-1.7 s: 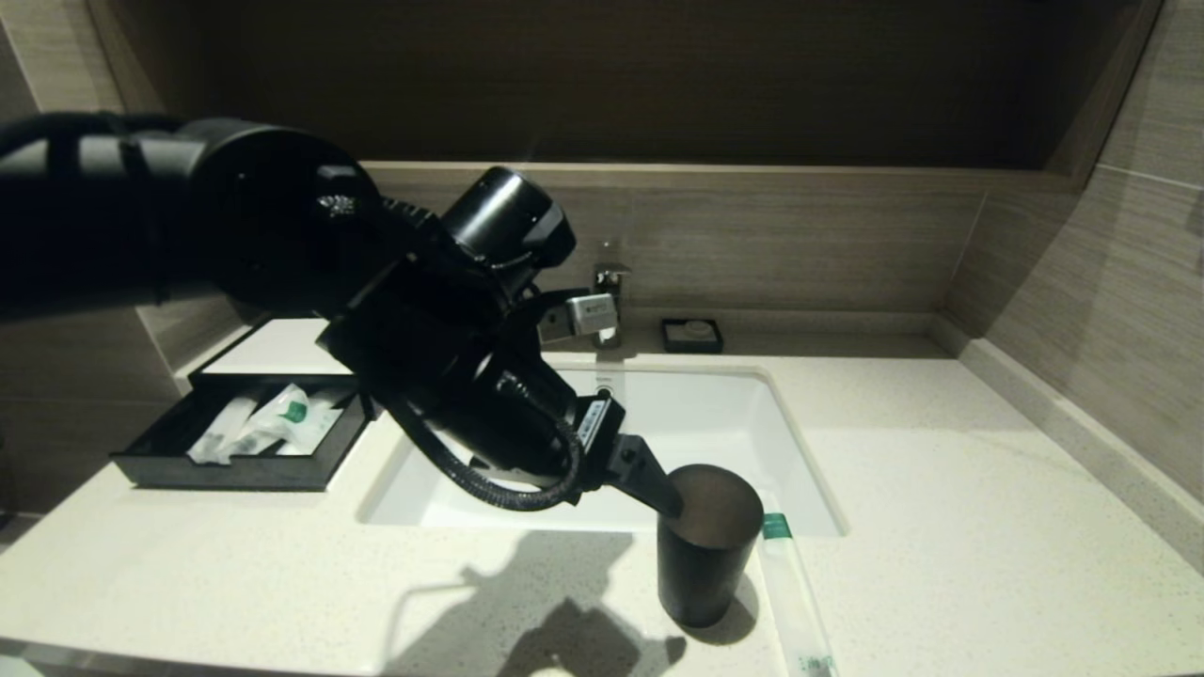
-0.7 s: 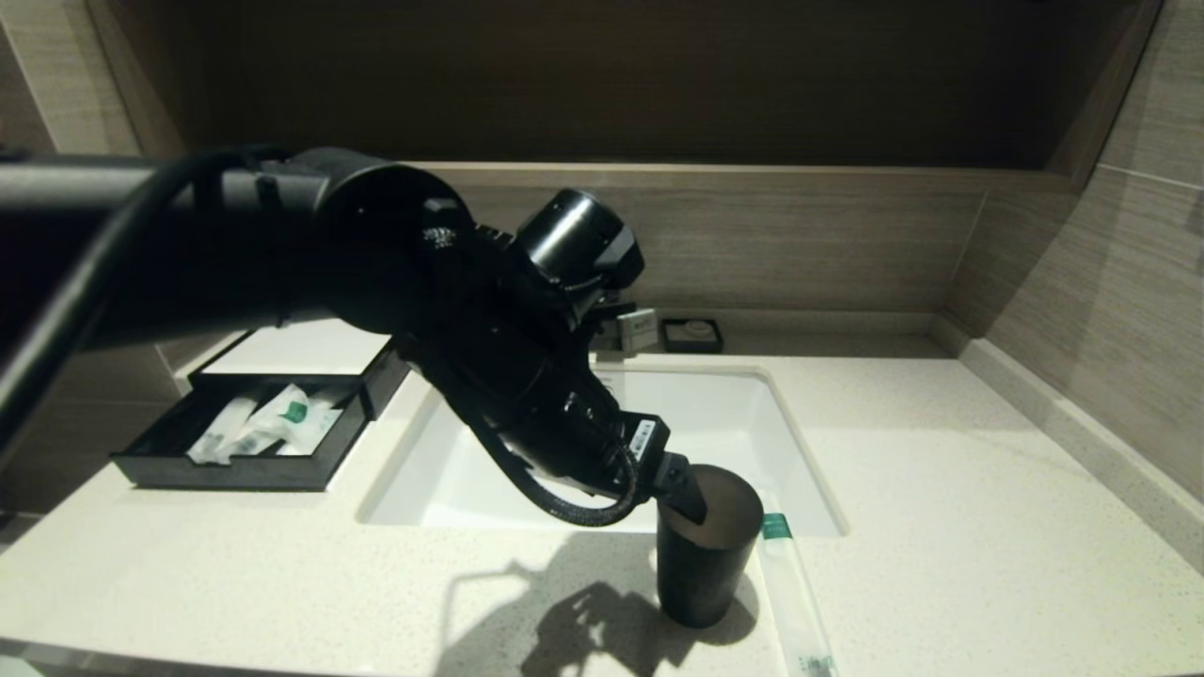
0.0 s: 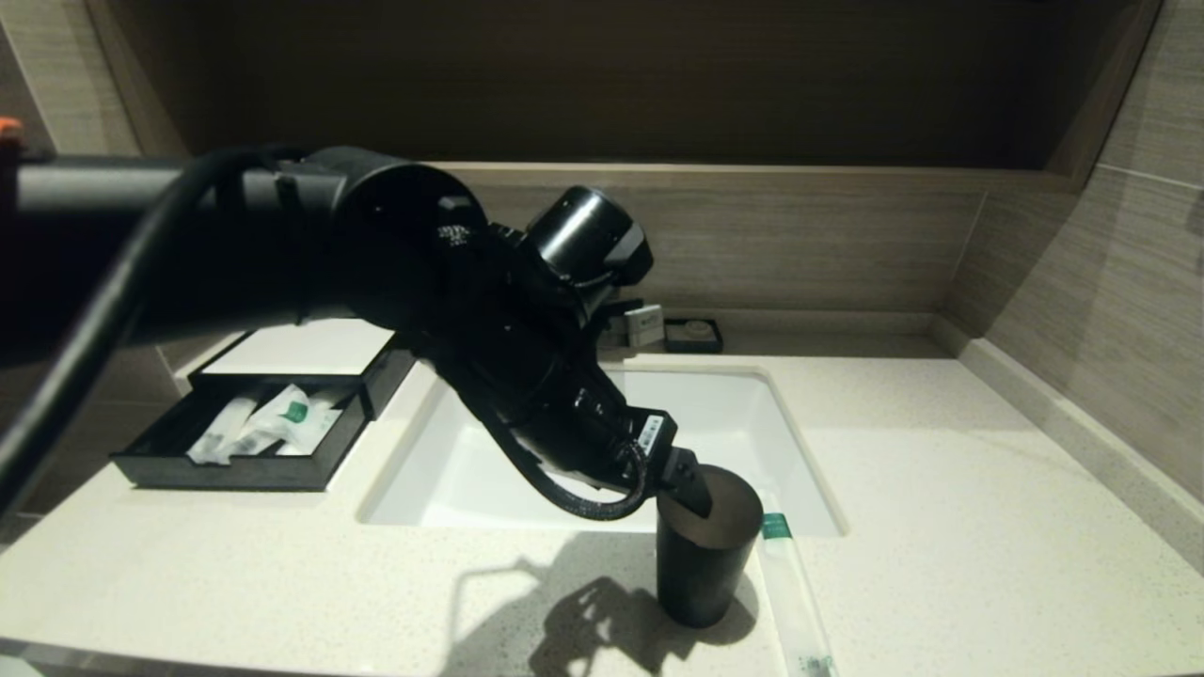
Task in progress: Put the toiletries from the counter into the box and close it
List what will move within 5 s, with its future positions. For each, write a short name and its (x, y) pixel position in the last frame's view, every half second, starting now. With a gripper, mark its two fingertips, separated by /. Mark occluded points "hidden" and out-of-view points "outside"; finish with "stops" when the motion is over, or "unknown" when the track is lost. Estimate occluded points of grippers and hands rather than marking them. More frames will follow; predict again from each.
dark cup: (707, 543) (707, 543) (707, 543) (707, 543) (697, 543) (685, 542) (671, 525) (618, 483) (492, 411) (366, 394) (308, 422)
robot's left gripper: (638, 440)/(747, 467) (639, 444)/(747, 471) (633, 442)/(739, 470) (635, 443)/(741, 474) (635, 443)/(741, 476) (663, 452)/(707, 466) (681, 454)/(684, 455) (642, 408)/(645, 409) (507, 341)/(510, 342) (361, 321)/(364, 321) (298, 352)/(301, 352)

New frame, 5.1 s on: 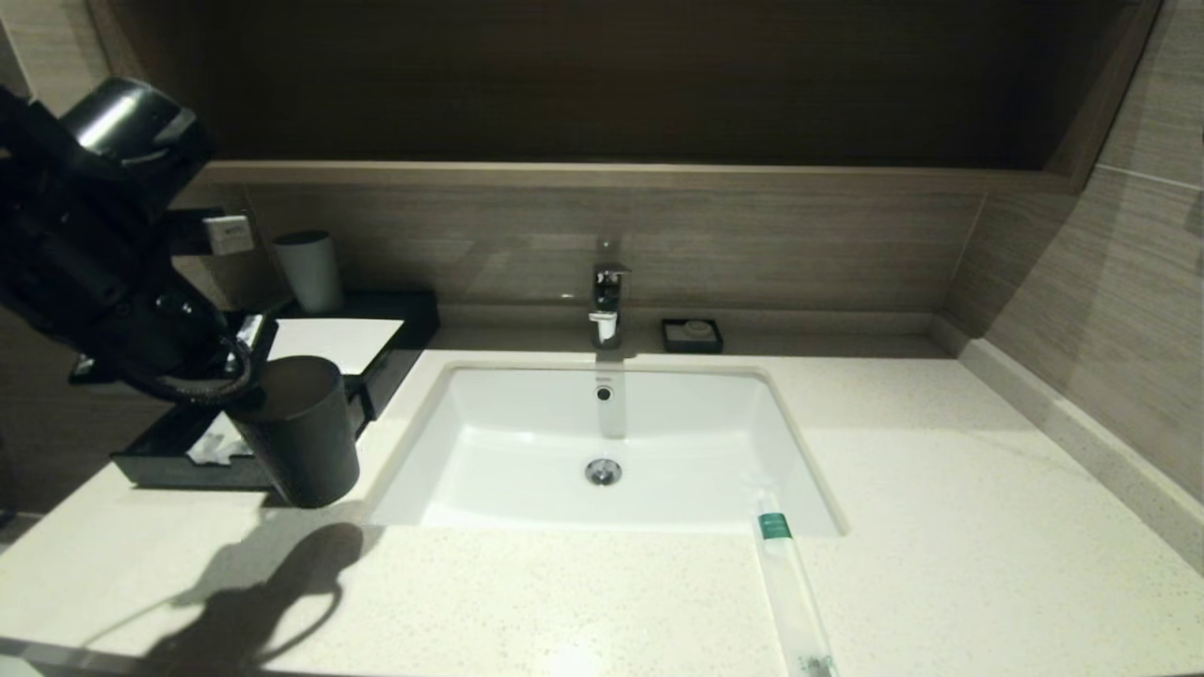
dark cup: (297, 431) (289, 477) (282, 502) (287, 508) stops
robot's left gripper: (287, 364)/(290, 363) (285, 415)/(289, 415) (271, 438)/(275, 437) (283, 447)/(286, 447) (283, 452)/(287, 451) (284, 455)/(288, 455) (260, 457)/(310, 448) (231, 428)/(322, 411) (175, 394)/(284, 376) (152, 468)/(249, 465) (161, 529)/(165, 529)

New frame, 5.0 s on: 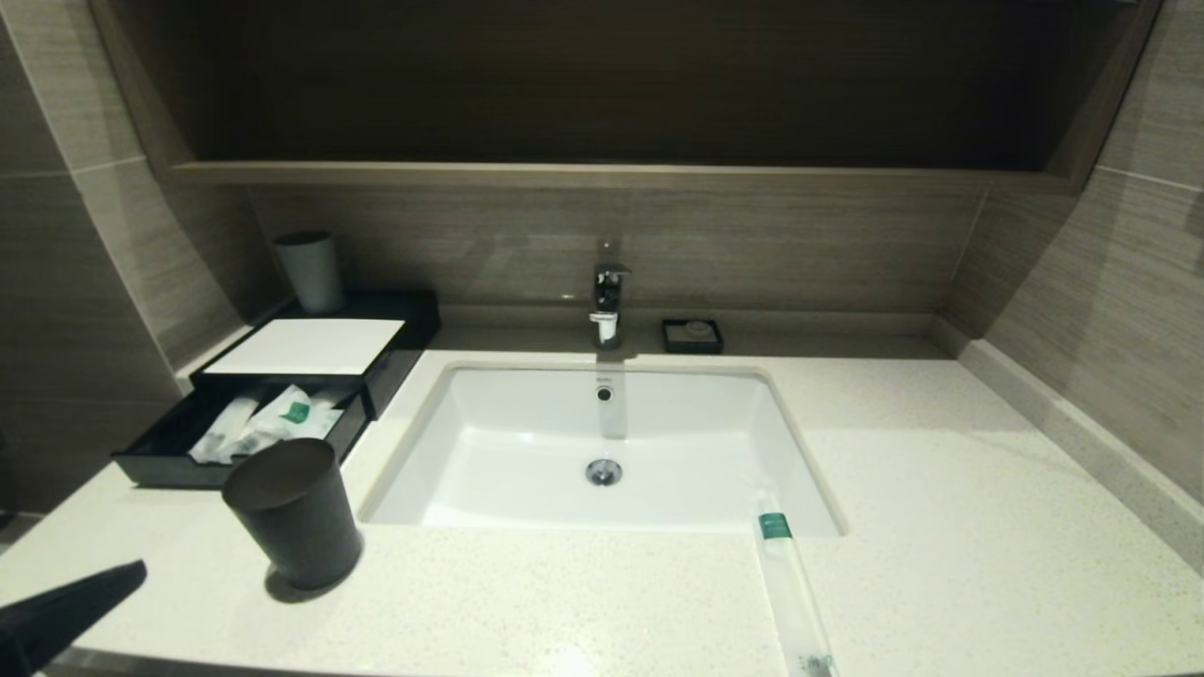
robot's left gripper: (161, 529)/(165, 529) (197, 524)/(200, 524) (198, 554)/(235, 557) (210, 584)/(292, 600) (231, 548)/(327, 564) (248, 522)/(349, 532) (257, 511)/(360, 518) (280, 506)/(381, 513) (282, 507)/(385, 511) (292, 494)/(393, 495) (300, 493)/(400, 494)

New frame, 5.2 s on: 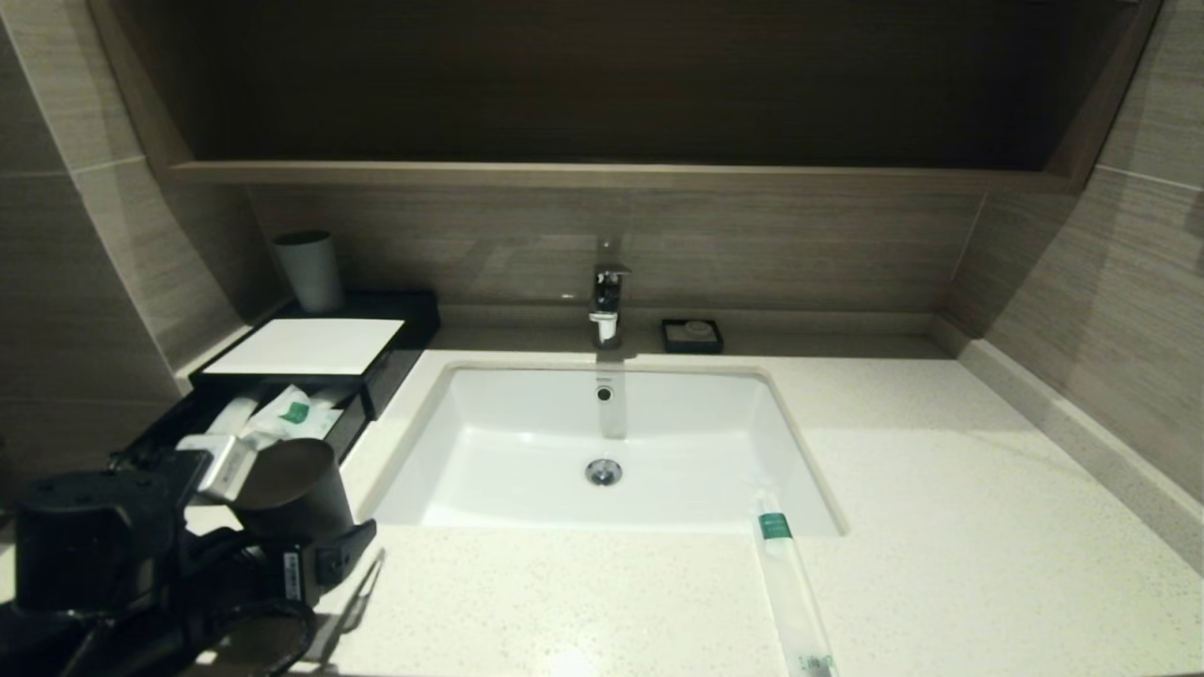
dark cup: (293, 513) (293, 513) (297, 511) (299, 510) (299, 510) (299, 510) (299, 510) (298, 509) (297, 508) (297, 505) (288, 485)
robot's left gripper: (302, 492)/(402, 493) (303, 493)/(402, 493) (311, 483)/(410, 482) (313, 489)/(412, 488) (308, 489)/(409, 487) (307, 492)/(408, 490) (309, 488)/(409, 486) (308, 491)/(408, 489) (323, 487)/(393, 485) (327, 486)/(389, 485) (321, 466)/(384, 464)

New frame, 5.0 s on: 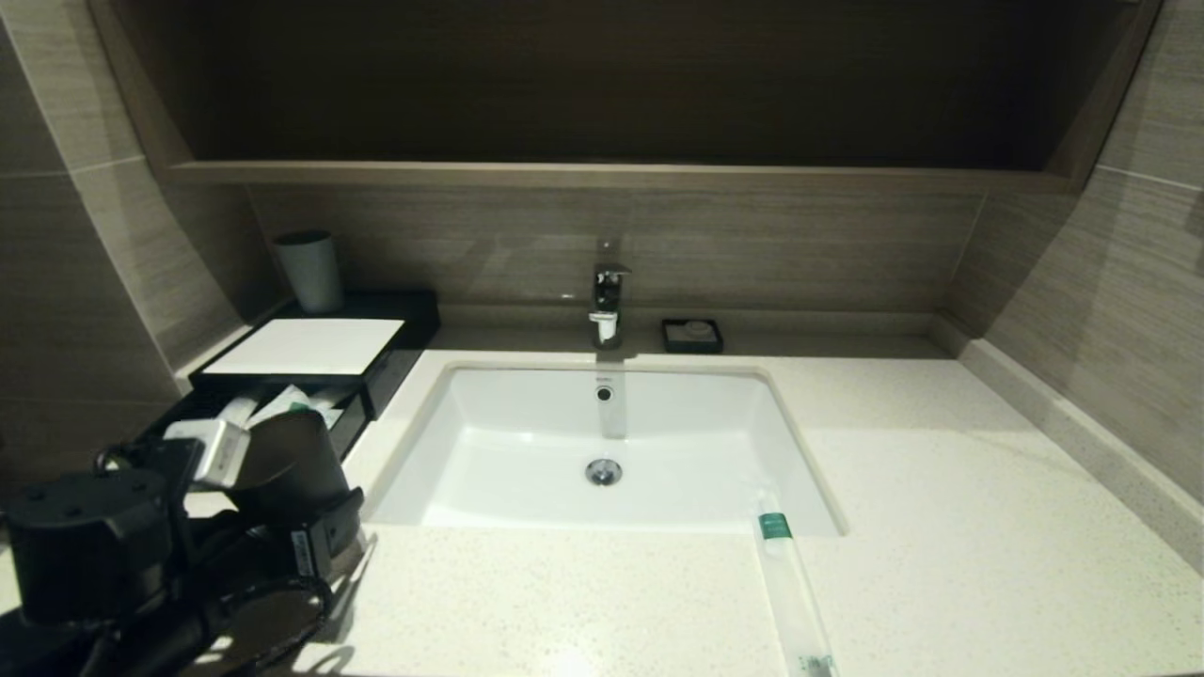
dark cup: (288, 485) (277, 415) (265, 344) (289, 268) (333, 254) (343, 255) (353, 257) (362, 259) (368, 261) (373, 261) (379, 261)
robot's left gripper: (321, 466)/(384, 464) (310, 429)/(374, 425) (286, 343)/(355, 339) (304, 265)/(371, 261) (340, 239)/(399, 237) (357, 246)/(410, 243) (356, 242)/(406, 240) (367, 241)/(414, 238) (375, 248)/(421, 245) (377, 241)/(422, 238) (387, 242)/(430, 239)

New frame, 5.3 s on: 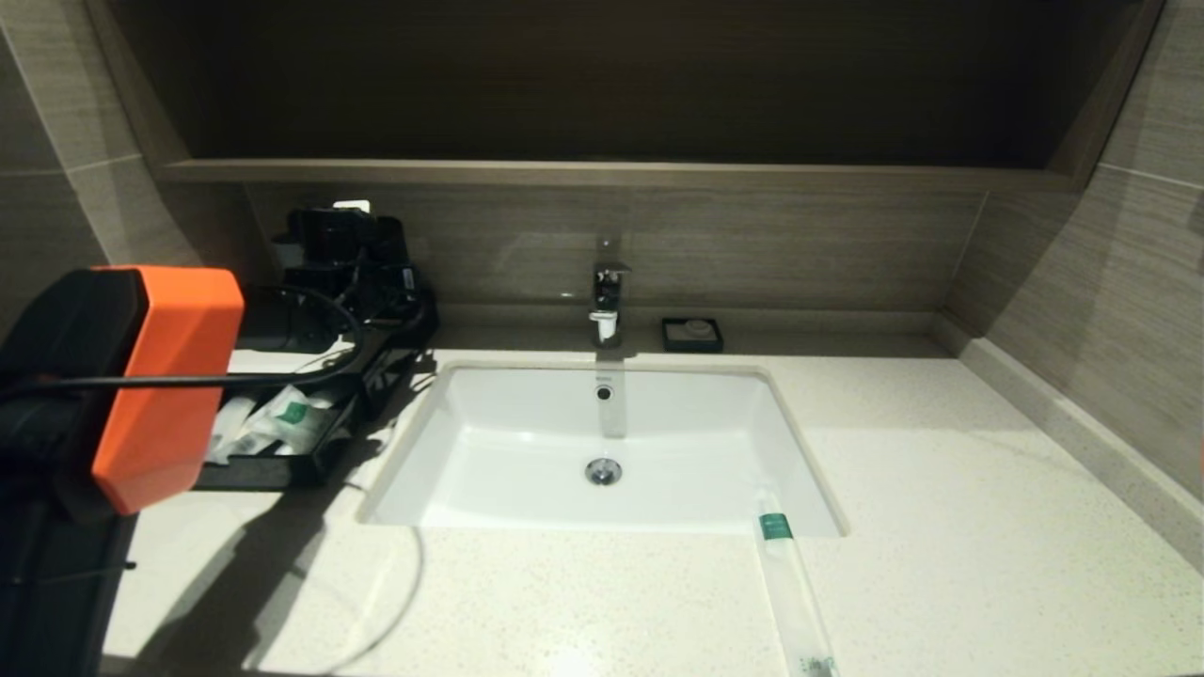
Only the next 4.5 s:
robot's left gripper: (389, 244)/(432, 240) (381, 238)/(423, 235) (382, 239)/(423, 236) (387, 245)/(427, 241) (386, 247)/(426, 243) (387, 250)/(426, 247) (387, 251)/(427, 248) (377, 246)/(430, 241) (370, 241)/(432, 235) (350, 221)/(419, 214)

